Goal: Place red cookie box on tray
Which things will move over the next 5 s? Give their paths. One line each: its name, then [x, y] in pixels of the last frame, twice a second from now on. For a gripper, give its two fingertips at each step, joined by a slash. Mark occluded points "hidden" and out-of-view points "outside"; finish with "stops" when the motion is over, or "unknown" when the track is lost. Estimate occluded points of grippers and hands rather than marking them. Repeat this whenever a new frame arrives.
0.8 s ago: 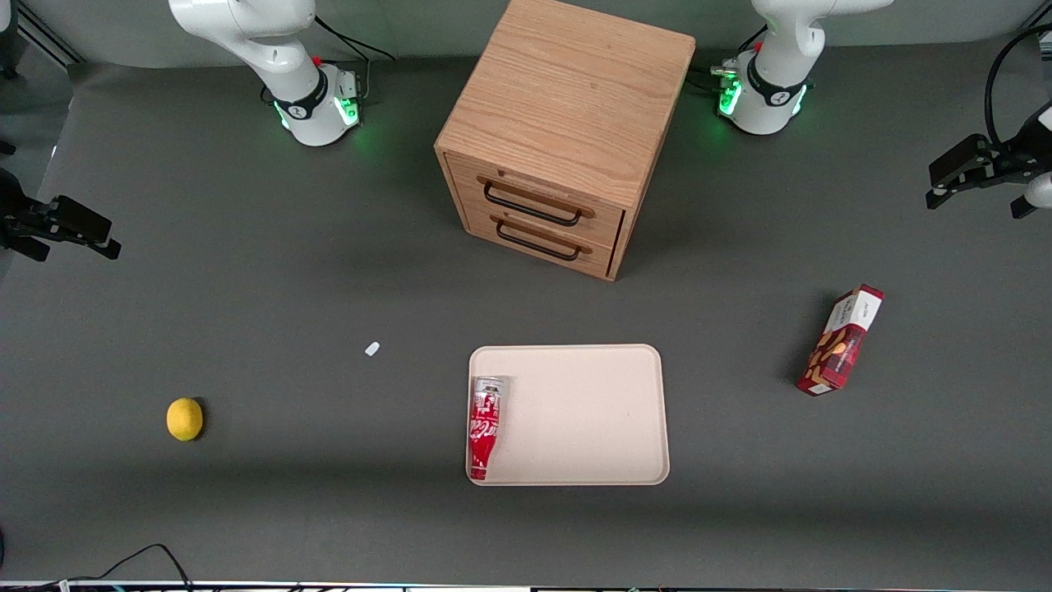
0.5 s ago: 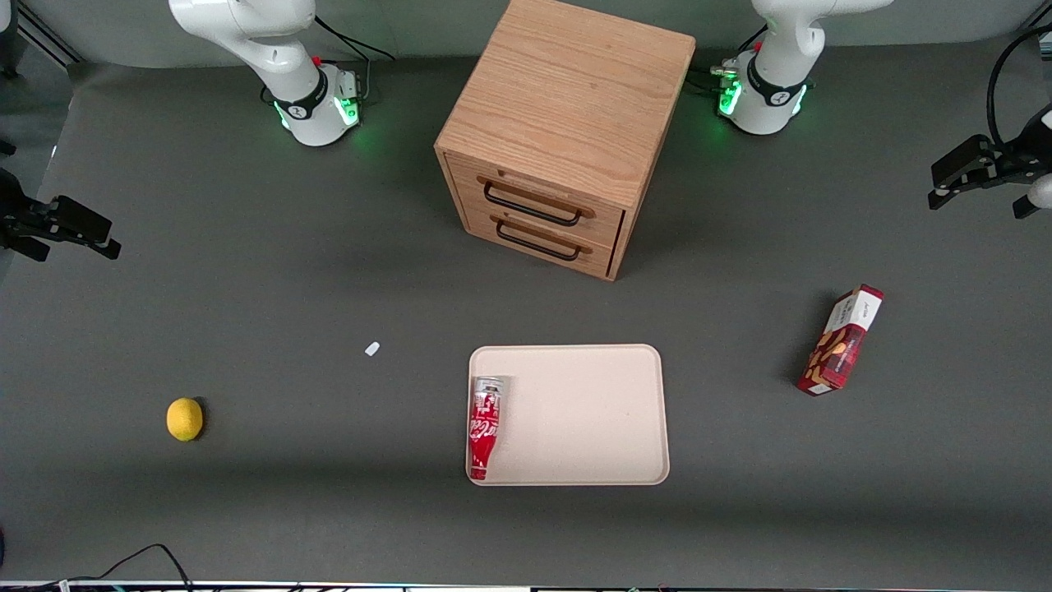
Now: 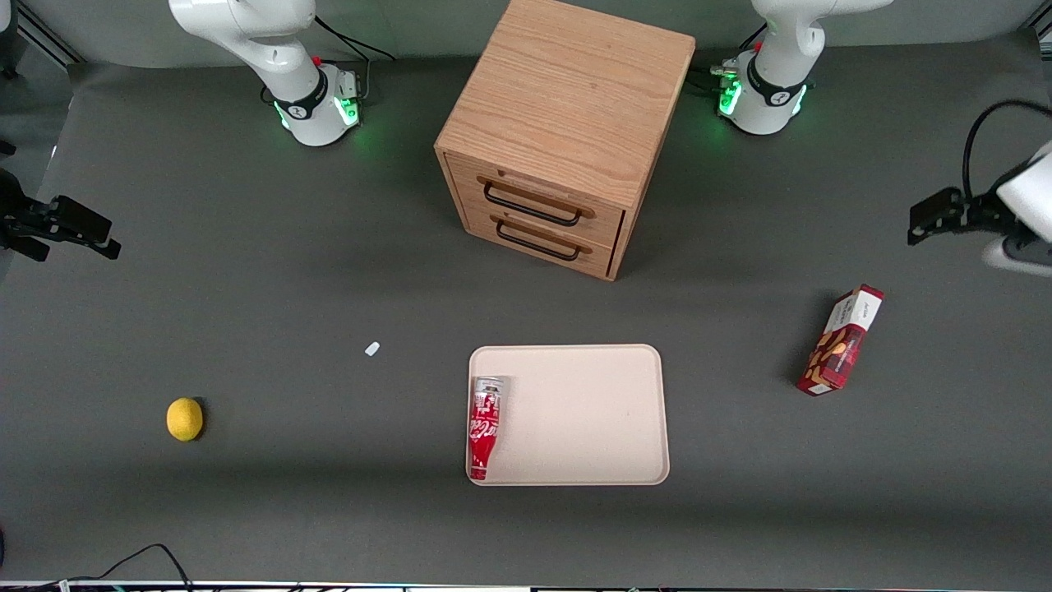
red cookie box: [840, 340] [840, 340] [840, 340] [840, 340] [839, 340] [845, 345] [872, 343] [795, 343] [746, 364] [697, 386] [651, 406]
gripper: [912, 240]/[984, 253] [895, 307]/[955, 322] [848, 327]/[899, 341] [823, 333]/[870, 346] [830, 339]/[853, 346] [840, 346]/[848, 348] [876, 345]/[884, 347] [784, 347]/[792, 347] [674, 391]/[682, 391] [654, 408]/[661, 408] [647, 408]/[653, 408]

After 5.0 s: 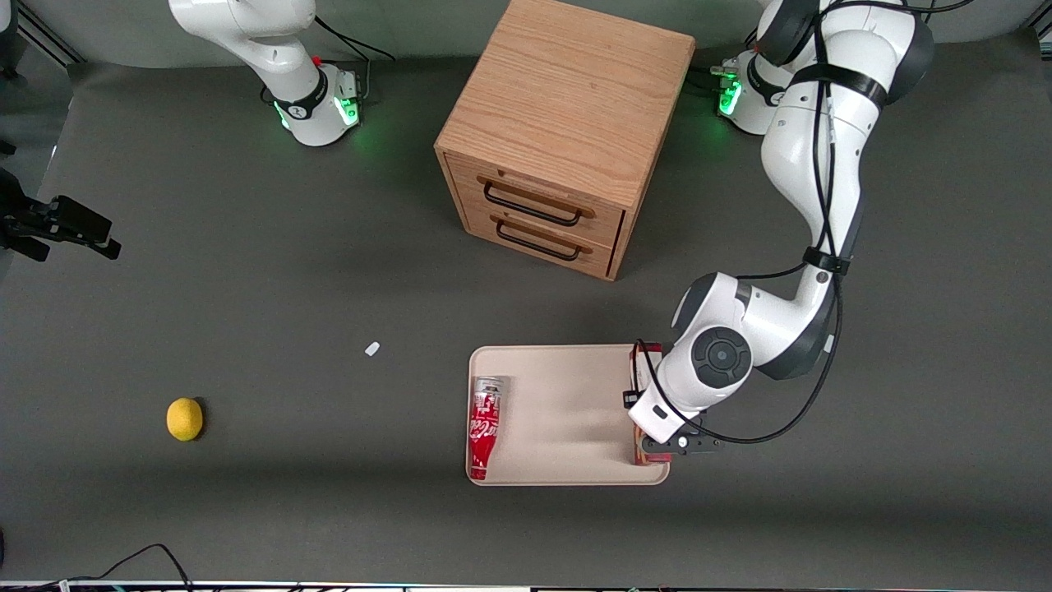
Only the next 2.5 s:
gripper: [647, 408]/[654, 408] [643, 413]/[662, 412] [629, 423]/[678, 422] [703, 411]/[757, 404] [836, 310]/[901, 309] [910, 232]/[984, 233]

